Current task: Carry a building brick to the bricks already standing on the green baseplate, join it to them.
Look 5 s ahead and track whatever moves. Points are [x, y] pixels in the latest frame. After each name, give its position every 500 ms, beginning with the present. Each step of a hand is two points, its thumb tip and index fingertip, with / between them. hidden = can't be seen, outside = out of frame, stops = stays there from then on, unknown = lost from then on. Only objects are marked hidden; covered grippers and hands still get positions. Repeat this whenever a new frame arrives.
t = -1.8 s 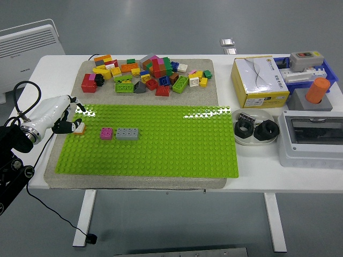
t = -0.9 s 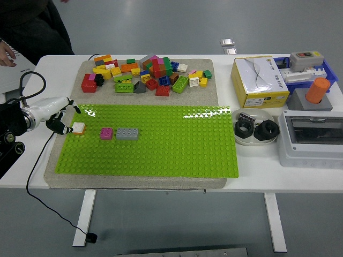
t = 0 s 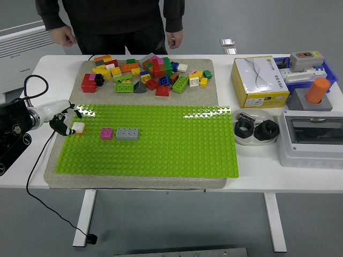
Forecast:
white and orange brick: [78, 128] [78, 128] [80, 128] [81, 127] [84, 125] [95, 120] [122, 121] [131, 130] [133, 130] [131, 130] [130, 130]
large red brick: [89, 84] [89, 84] [88, 81] [88, 79] [88, 80] [89, 80] [89, 75] [104, 37] [114, 17] [106, 51] [99, 83]
small pink brick: [93, 78] [93, 78] [94, 78] [94, 78] [95, 79] [95, 79] [97, 78] hidden [127, 15] [129, 18] [128, 20]
small black brick: [99, 80] [99, 80] [99, 82] [98, 83] [96, 85] [96, 85] [97, 82] [117, 40] [133, 17] [137, 18] [137, 19]
white and black robot hand: [74, 132]/[81, 117] [74, 133]/[80, 122] [76, 133]/[82, 121] [77, 132]/[83, 121] [80, 130]/[85, 118] [91, 126]/[96, 113] [119, 127]/[123, 114] [128, 136]/[132, 123] [131, 137]/[134, 123] [128, 136]/[132, 123] [127, 136]/[131, 123]
human hand on the left: [75, 42]/[71, 46] [100, 40]/[96, 46] [90, 58]/[84, 64] [83, 72]/[76, 79] [89, 73]/[80, 80] [97, 74]/[80, 84] [101, 73]/[81, 80] [113, 33]/[109, 45] [121, 10]/[123, 25] [111, 45]/[109, 58] [112, 51]/[109, 64]
human hand on the right: [170, 44]/[171, 48] [192, 55]/[196, 57] [193, 44]/[195, 46] [190, 35]/[190, 39] [177, 38]/[177, 41] [189, 40]/[193, 42] [177, 34]/[180, 37] [139, 16]/[142, 25] [129, 10]/[132, 24] [133, 11]/[135, 25] [134, 12]/[135, 27]

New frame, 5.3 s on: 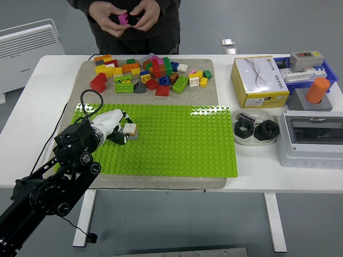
small pink brick: [124, 19] [106, 69] [107, 89] stops
small black brick: [133, 20] [141, 30] [108, 69] [74, 119] hidden hidden hidden hidden hidden hidden hidden
white and black robot hand: [127, 136]/[131, 123] [128, 135]/[132, 121] [127, 135]/[132, 121] [127, 135]/[131, 122] [127, 135]/[131, 122] [128, 136]/[132, 123] [128, 137]/[132, 123] [129, 140]/[132, 125] [131, 143]/[134, 126] [132, 139]/[135, 122] [132, 137]/[134, 120]
human hand on the left: [126, 11]/[129, 26] [115, 45]/[112, 57] [101, 78]/[95, 88] [78, 114]/[70, 122] [91, 118]/[79, 124] [99, 117]/[84, 128] [101, 118]/[88, 129] [106, 122]/[97, 131] [107, 123]/[99, 132] [98, 121]/[88, 130] [85, 117]/[75, 127]
human hand on the right: [131, 13]/[133, 27] [140, 24]/[142, 37] [146, 25]/[148, 35] [164, 25]/[166, 30] [176, 20]/[178, 23] stops

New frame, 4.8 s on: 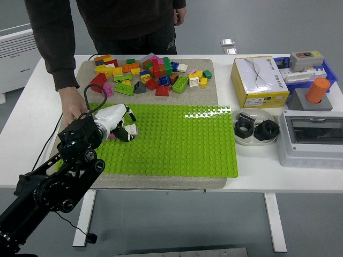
white and black robot hand: [133, 138]/[135, 120] [130, 136]/[132, 120] [130, 137]/[133, 120] [125, 133]/[128, 117] [126, 132]/[130, 120] [127, 128]/[132, 124] [127, 130]/[133, 126] [125, 129]/[131, 126] [126, 131]/[132, 128] [127, 132]/[133, 128] [120, 115]/[126, 110]
human hand on the left: [87, 118]/[76, 127] [81, 116]/[72, 125] [50, 75]/[42, 80] outside outside outside outside outside outside outside outside
human hand on the right: [175, 22]/[177, 25] [176, 21]/[177, 24] [186, 31]/[187, 34] [161, 42]/[164, 45] [99, 49]/[103, 52] [10, 58]/[17, 63] outside outside outside outside outside

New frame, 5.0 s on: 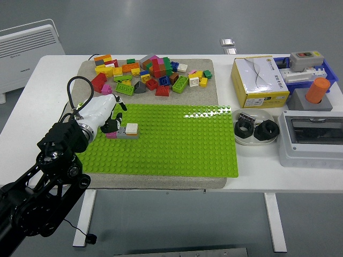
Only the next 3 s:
white and black robot hand: [120, 115]/[126, 110] [133, 95]/[141, 89] [103, 69]/[111, 62] [103, 78]/[111, 72] [116, 88]/[123, 82] [136, 97]/[143, 91] [148, 102]/[156, 97]

